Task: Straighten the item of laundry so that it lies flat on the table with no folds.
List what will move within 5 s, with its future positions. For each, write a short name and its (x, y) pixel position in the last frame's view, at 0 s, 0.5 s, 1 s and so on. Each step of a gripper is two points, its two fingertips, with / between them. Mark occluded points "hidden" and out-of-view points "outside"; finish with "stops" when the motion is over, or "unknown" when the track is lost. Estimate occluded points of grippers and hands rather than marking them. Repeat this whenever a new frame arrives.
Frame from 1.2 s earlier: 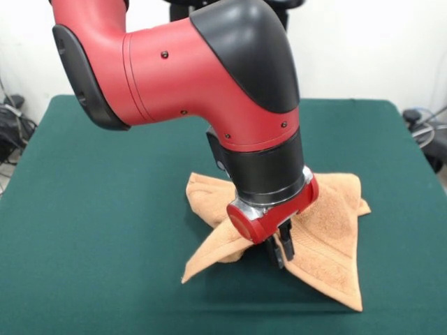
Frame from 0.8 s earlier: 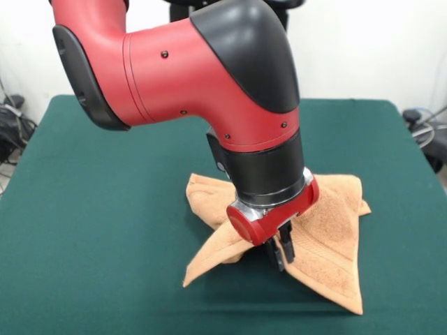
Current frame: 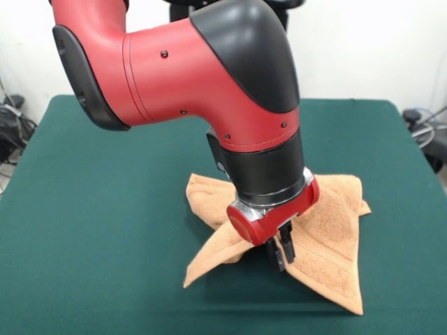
gripper: (289, 264)/(289, 264) (300, 254)/(278, 274) (301, 255)/(278, 274) (302, 261)/(279, 280) (306, 267)/(282, 286) (296, 274)/(273, 292) (275, 274)/(251, 291) (267, 273)/(243, 290) (259, 274)/(234, 290) (262, 267)/(238, 283) (263, 263)/(239, 280)

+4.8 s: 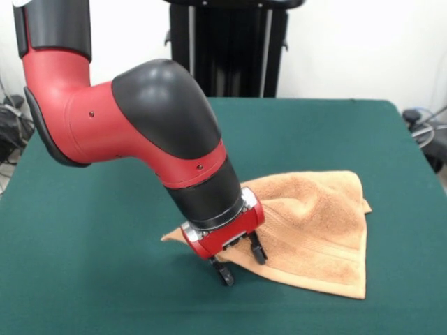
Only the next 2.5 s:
gripper: (263, 264)/(239, 280) (263, 263)/(239, 280) (262, 259)/(237, 276) (258, 236)/(231, 254) (261, 227)/(233, 246) (261, 219)/(233, 237)

